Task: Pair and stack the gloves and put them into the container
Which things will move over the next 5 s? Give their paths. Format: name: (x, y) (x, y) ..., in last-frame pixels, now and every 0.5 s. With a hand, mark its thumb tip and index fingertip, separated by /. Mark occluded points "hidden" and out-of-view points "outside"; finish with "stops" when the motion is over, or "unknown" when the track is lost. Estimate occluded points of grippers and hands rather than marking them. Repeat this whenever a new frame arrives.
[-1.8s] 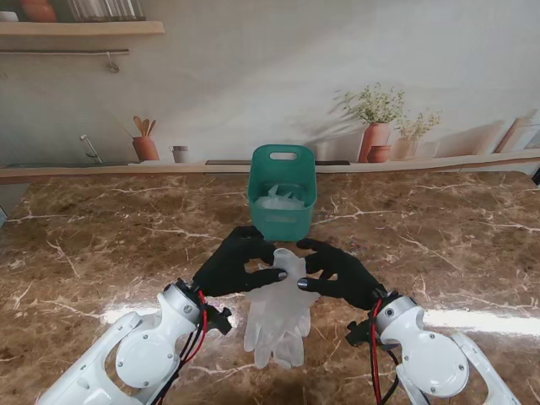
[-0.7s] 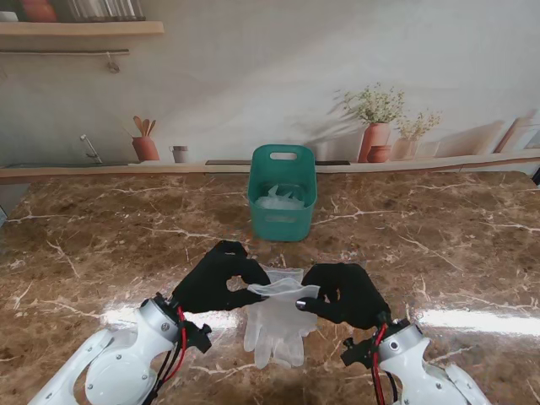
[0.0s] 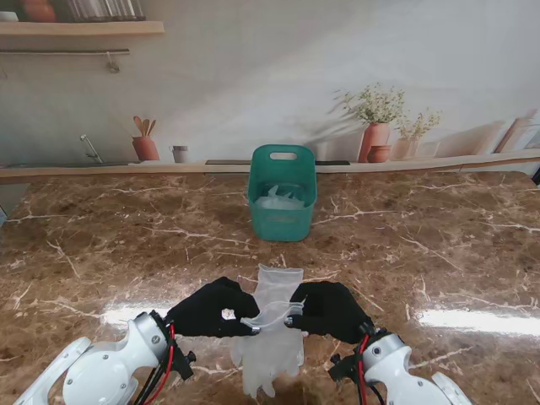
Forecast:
translucent white glove: (268, 347) (271, 327) (273, 320) (274, 318) (274, 317) (273, 318) (273, 320) (274, 316) (285, 292) (287, 302) (282, 313)
translucent white glove: (278, 316) (278, 316) (278, 316) (278, 316) (278, 316) (277, 317) (276, 319) (277, 316) (288, 293) (289, 303) (283, 314)
left black robot hand: (258, 330)/(256, 315) (264, 300)/(260, 286) (268, 285)/(266, 271) (259, 285)/(260, 263) (245, 279)/(245, 253) (241, 276)/(241, 250) (240, 275)/(239, 250) stops
right black robot hand: (285, 321)/(290, 304) (288, 287)/(293, 274) (291, 273)/(297, 261) (300, 273)/(306, 251) (291, 273)/(292, 248) (283, 288)/(282, 258) (278, 292)/(273, 274) (281, 285)/(274, 271) (293, 260)/(289, 248) (287, 289)/(282, 278) (273, 325)/(267, 309)

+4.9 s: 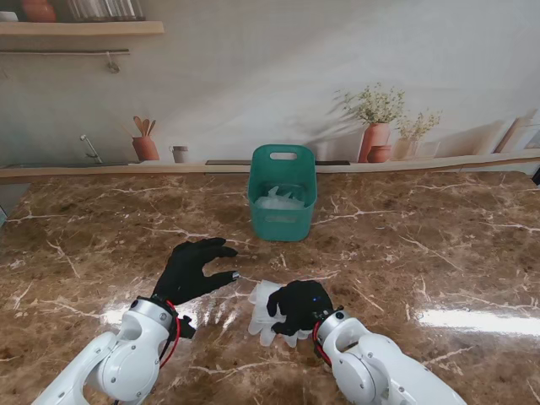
translucent white glove: (282, 313) (281, 312) (280, 312) (279, 312) (279, 310) (291, 298) (303, 297) (307, 301) (308, 301) (309, 275) (290, 208)
translucent white glove: (283, 314) (282, 313) (281, 313) (280, 312) (280, 311) (291, 299) (304, 298) (308, 302) (309, 302) (310, 276) (291, 209)
right black robot hand: (273, 328)/(271, 313) (275, 315)/(252, 294) (277, 307)/(246, 287) (278, 308)/(258, 295) (280, 304)/(265, 294) (294, 291)/(280, 278) (310, 302)/(297, 288) (312, 313)/(301, 302) (307, 315)/(300, 307) (310, 288)/(302, 283) (290, 220)/(283, 216)

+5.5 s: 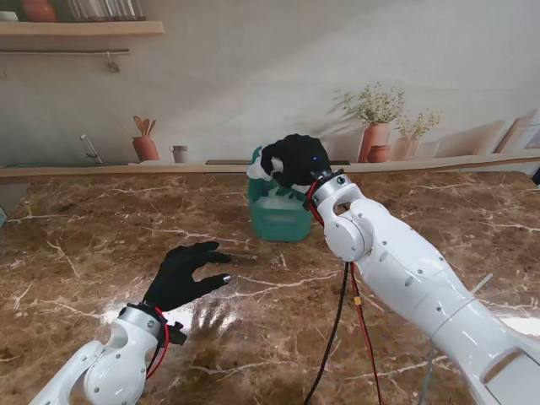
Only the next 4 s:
translucent white glove: (276, 169) (275, 167) (277, 172) (280, 180) (281, 192) (281, 198) stops
translucent white glove: (277, 170) (276, 168) (278, 172) (280, 181) (281, 193) (281, 199) stops
left black robot hand: (229, 278)/(231, 259) (226, 279)/(226, 261) (224, 281)/(225, 262) (226, 279)/(226, 261) (228, 277)/(228, 260) (227, 275)/(228, 255) (227, 266)/(226, 236) (233, 261)/(232, 226) (235, 261)/(235, 225)
right black robot hand: (275, 176)/(268, 172) (273, 174)/(267, 168) (275, 180)/(273, 170) (279, 189)/(278, 171) (279, 200)/(273, 175) (276, 199)/(273, 165) (289, 216)/(288, 176) (312, 253)/(309, 212) (319, 265)/(316, 224)

